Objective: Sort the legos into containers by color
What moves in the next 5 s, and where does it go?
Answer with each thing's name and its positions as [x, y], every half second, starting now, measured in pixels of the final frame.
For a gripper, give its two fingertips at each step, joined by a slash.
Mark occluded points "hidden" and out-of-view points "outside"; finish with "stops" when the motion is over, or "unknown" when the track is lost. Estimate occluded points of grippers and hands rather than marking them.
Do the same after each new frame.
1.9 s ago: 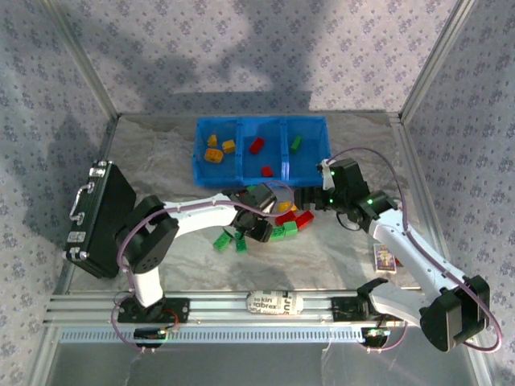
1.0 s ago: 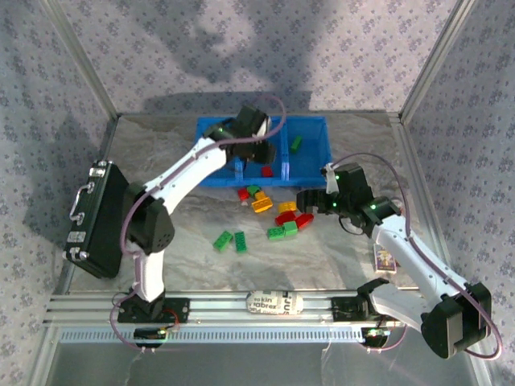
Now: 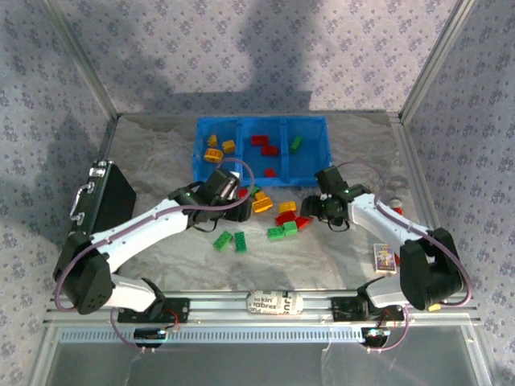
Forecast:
red lego brick: [303, 220] [303, 220] [301, 220] [308, 224] hidden hidden hidden [249, 144] [249, 142] [249, 141] hidden
robot's left gripper: [224, 205]/[246, 208] [213, 216]/[234, 217] [210, 218]/[231, 219] [208, 218]/[229, 219] [210, 220]/[230, 222] [212, 222]/[232, 225] [229, 201]/[246, 203] [233, 194]/[249, 195] [236, 193]/[250, 195] [238, 193]/[247, 195] [242, 168]/[251, 169]
robot's right gripper: [306, 213]/[325, 217] [302, 210]/[319, 216] [297, 213]/[312, 218] [305, 218]/[313, 220] [278, 156]/[287, 158] [262, 162]/[288, 162] [289, 172]/[313, 175] [296, 178]/[318, 182] [297, 180]/[319, 185] [299, 180]/[320, 185] [303, 182]/[324, 187]

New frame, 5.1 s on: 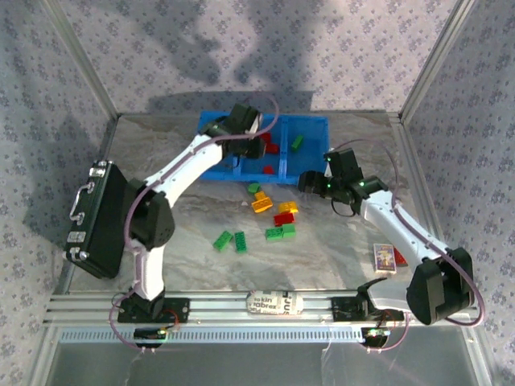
red lego brick: [283, 219] [283, 219] [283, 219] [283, 219] [283, 219] [284, 220] hidden hidden hidden [257, 151] [257, 151]
robot's left gripper: [249, 150]/[258, 151] [241, 161]/[262, 167] [218, 189]/[240, 192] [201, 212]/[224, 212] [194, 219]/[217, 219] [193, 219]/[216, 218] [193, 220]/[215, 219] [203, 229]/[225, 231] [206, 246]/[226, 247] [208, 249]/[224, 251] [209, 248]/[224, 251]
robot's right gripper: [303, 183]/[324, 188] [303, 189]/[325, 193] [278, 214]/[304, 212] [270, 216]/[294, 213] [274, 220]/[296, 217] [276, 219]/[293, 217] [267, 177]/[284, 176] [262, 161]/[289, 159] [277, 179]/[305, 177] [291, 183]/[319, 184] [301, 188]/[328, 190]

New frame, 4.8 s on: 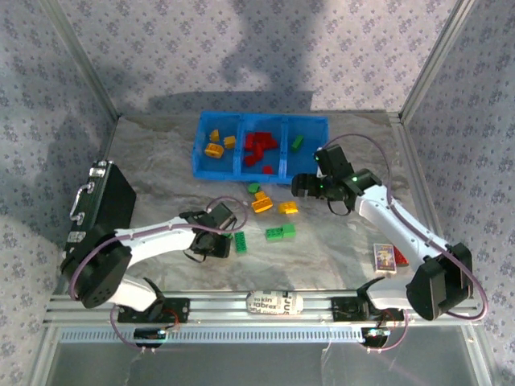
green lego brick: [223, 240] hidden hidden hidden [251, 199] [299, 162] hidden hidden hidden [306, 155] [306, 155]
robot's left gripper: [209, 249]/[224, 251] [210, 248]/[225, 251] [211, 247]/[227, 250] [218, 245]/[228, 248] [242, 214]/[250, 216] [295, 159]/[303, 162] [278, 162]/[297, 172] [232, 205]/[251, 218] [214, 236]/[235, 241] [209, 239]/[230, 241] [208, 237]/[230, 239]
robot's right gripper: [298, 187]/[325, 189] [304, 191]/[331, 194] [306, 193]/[332, 196] [305, 191]/[331, 195] [317, 188]/[343, 194] [329, 194]/[354, 202] [328, 199]/[353, 208] [318, 204]/[344, 211] [287, 219]/[310, 218] [280, 225]/[298, 224] [282, 228]/[295, 227]

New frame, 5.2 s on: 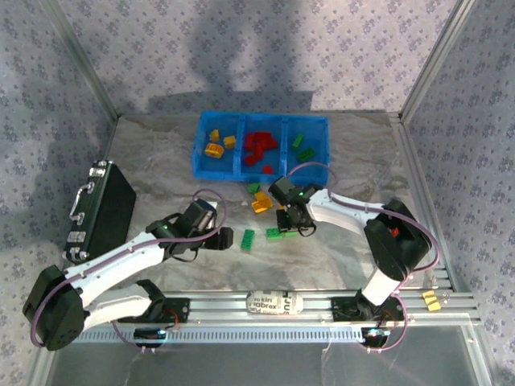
small green lego brick: [291, 230] [297, 217] hidden hidden [292, 151] stops
long green lego brick: [248, 240] [248, 240] [248, 240] hidden hidden hidden [255, 226] [261, 228] [263, 228] [269, 217] [301, 170]
robot's left gripper: [207, 236]/[229, 237] [206, 234]/[228, 235] [208, 235]/[230, 237] [223, 238]/[244, 241] [240, 239]/[258, 244] [242, 247]/[250, 250] [245, 233]/[253, 237] [250, 232]/[258, 236] [253, 230]/[261, 235] [245, 226]/[265, 238] [235, 228]/[257, 239]
robot's right gripper: [285, 227]/[295, 226] [293, 211]/[303, 210] [314, 147]/[329, 149] [306, 154]/[332, 158] [312, 174]/[337, 178] [315, 185]/[339, 189] [296, 201]/[317, 205] [271, 213]/[285, 215] [258, 217]/[269, 218] [260, 216]/[265, 216] [300, 159]/[308, 161]

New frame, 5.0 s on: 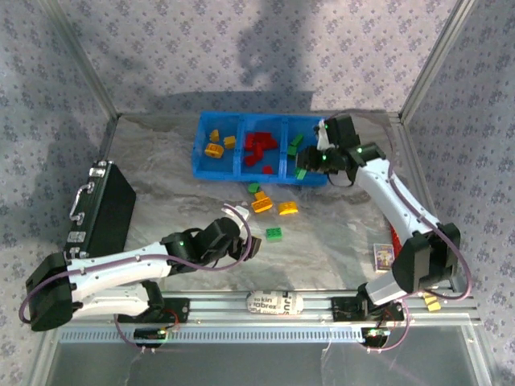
green lego brick: [274, 234] [274, 234] [274, 234] [274, 234] [274, 234] [274, 234] [274, 234] hidden hidden hidden [303, 155]
robot's left gripper: [235, 228]/[257, 239] [239, 231]/[260, 242] [257, 225]/[277, 233] [253, 229]/[272, 233] [222, 229]/[242, 229] [212, 233]/[231, 231] [211, 233]/[230, 232] [211, 232]/[230, 231] [213, 232]/[232, 231] [217, 230]/[236, 230] [227, 208]/[246, 207]
robot's right gripper: [299, 163]/[307, 164] [293, 160]/[321, 163] [303, 181]/[330, 184] [307, 202]/[333, 205] [276, 227]/[301, 223] [263, 232]/[284, 227] [268, 234]/[283, 231] [283, 216]/[296, 215] [312, 146]/[327, 149] [299, 163]/[325, 165] [292, 173]/[310, 174]

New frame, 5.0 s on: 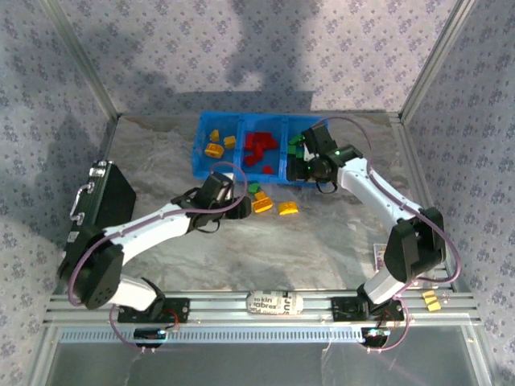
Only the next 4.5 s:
rounded green lego piece: [253, 188] hidden hidden hidden hidden hidden hidden [262, 219] stops
robot's left gripper: [228, 207]/[247, 206] [243, 190]/[261, 193] [246, 187]/[262, 191] [249, 186]/[260, 189] [249, 187]/[257, 189] [239, 203]/[247, 205] [250, 214]/[258, 218] [256, 216]/[264, 222] stops
robot's right gripper: [292, 174]/[309, 175] [305, 191]/[317, 191] [312, 199]/[323, 200] [315, 202]/[326, 203] [315, 202]/[326, 204] [313, 201]/[327, 203] [288, 206]/[303, 210] [272, 207]/[284, 211] [262, 212]/[273, 216] [259, 216]/[269, 218]

